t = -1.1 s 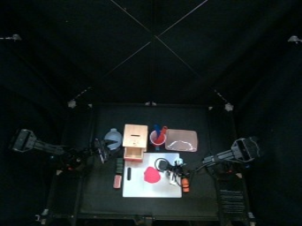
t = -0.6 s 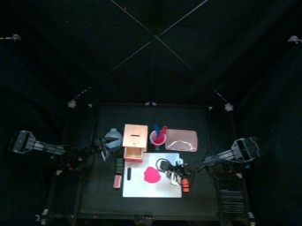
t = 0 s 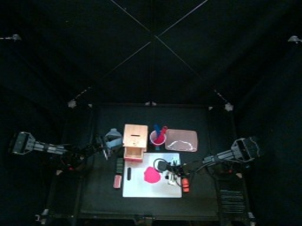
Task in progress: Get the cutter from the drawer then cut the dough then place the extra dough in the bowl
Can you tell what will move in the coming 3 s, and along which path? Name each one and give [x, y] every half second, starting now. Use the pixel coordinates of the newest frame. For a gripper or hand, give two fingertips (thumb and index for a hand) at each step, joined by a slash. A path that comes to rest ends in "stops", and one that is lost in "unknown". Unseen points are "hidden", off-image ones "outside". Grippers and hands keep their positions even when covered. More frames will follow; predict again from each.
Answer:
human hand: outside outside outside [100, 224]/[100, 220] [101, 224]/[103, 216] [103, 224]/[106, 215] [105, 224]/[108, 218]
robot's left gripper: [119, 136]/[122, 146] [125, 129]/[128, 138] [127, 128]/[128, 131] [133, 121]/[134, 124] [138, 115]/[139, 118] [138, 116]/[138, 119] [140, 120]/[140, 123]
robot's right gripper: [165, 178]/[166, 168] [152, 174]/[153, 167] [142, 174]/[142, 173] [134, 176]/[134, 176] [134, 176]/[134, 175] [130, 173]/[130, 172] [129, 168]/[130, 168]

